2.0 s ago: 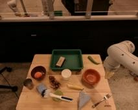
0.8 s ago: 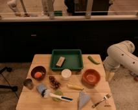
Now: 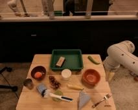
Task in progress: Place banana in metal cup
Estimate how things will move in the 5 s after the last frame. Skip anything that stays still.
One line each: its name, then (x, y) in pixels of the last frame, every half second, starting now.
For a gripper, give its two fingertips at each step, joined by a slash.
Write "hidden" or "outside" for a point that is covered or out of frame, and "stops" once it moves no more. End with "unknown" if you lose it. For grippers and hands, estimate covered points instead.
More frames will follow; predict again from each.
robot's right gripper: (106, 81)/(102, 65) (106, 81)/(102, 65) (103, 81)/(100, 66) (96, 84)/(95, 69) (95, 85)/(94, 69) (93, 86)/(92, 70) (82, 91)/(81, 75) (80, 94)/(78, 78) (78, 95)/(77, 79) (78, 95)/(76, 79) (76, 98)/(74, 82)

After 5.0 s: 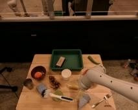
yellow banana: (75, 87) (75, 87) (75, 87) (75, 87) (75, 87) (75, 86) (70, 85) (63, 84) (59, 84) (59, 84) (46, 83)
robot's right gripper: (76, 98)/(74, 82) (74, 97)/(73, 82) (75, 95)/(75, 81) (75, 94)/(75, 82) (74, 89)/(74, 86) (74, 87)/(74, 86) (70, 86)/(70, 85) (62, 84)/(62, 83) (60, 84)/(60, 83) (60, 84)/(59, 83) (50, 82)/(49, 81)

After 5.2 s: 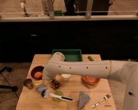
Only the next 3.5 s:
yellow banana: (41, 83) (34, 82) (28, 81) (24, 81) (23, 82) (23, 83) (23, 83) (25, 83)
robot's right gripper: (44, 82)/(44, 81) (36, 81)/(36, 80) (31, 81)/(30, 80) (25, 81)/(24, 80) (24, 82)/(23, 81) (25, 83)/(24, 81) (27, 87)/(21, 78) (29, 89)/(20, 76)

